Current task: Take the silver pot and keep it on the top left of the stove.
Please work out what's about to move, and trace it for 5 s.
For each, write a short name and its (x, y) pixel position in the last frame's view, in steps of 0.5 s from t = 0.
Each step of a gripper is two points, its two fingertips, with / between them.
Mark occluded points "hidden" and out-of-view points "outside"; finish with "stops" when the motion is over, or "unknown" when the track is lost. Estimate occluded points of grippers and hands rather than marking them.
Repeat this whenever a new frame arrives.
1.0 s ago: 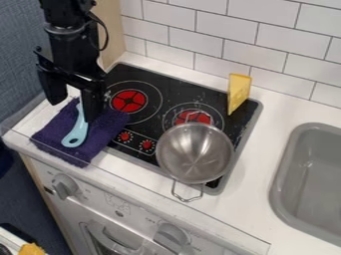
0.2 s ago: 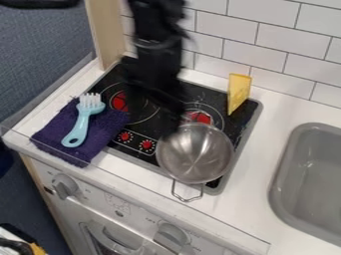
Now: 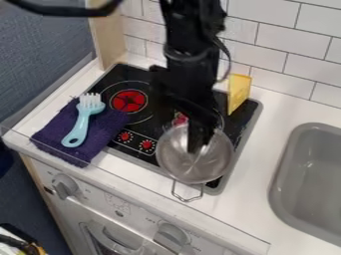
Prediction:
silver pot: (195, 154) (195, 154) (195, 154) (196, 150) (195, 137) (182, 109) (149, 65) (130, 67) (125, 72) (126, 72) (129, 73)
black robot gripper: (163, 128)/(194, 151) (199, 151)/(230, 179) (213, 162)/(245, 190) (216, 168)/(231, 185) (215, 154)/(223, 162) (205, 111)/(212, 115) (167, 60)/(173, 63) (146, 64)/(152, 68) (141, 71)/(147, 75) (143, 76)/(151, 81) (139, 76)/(157, 87)

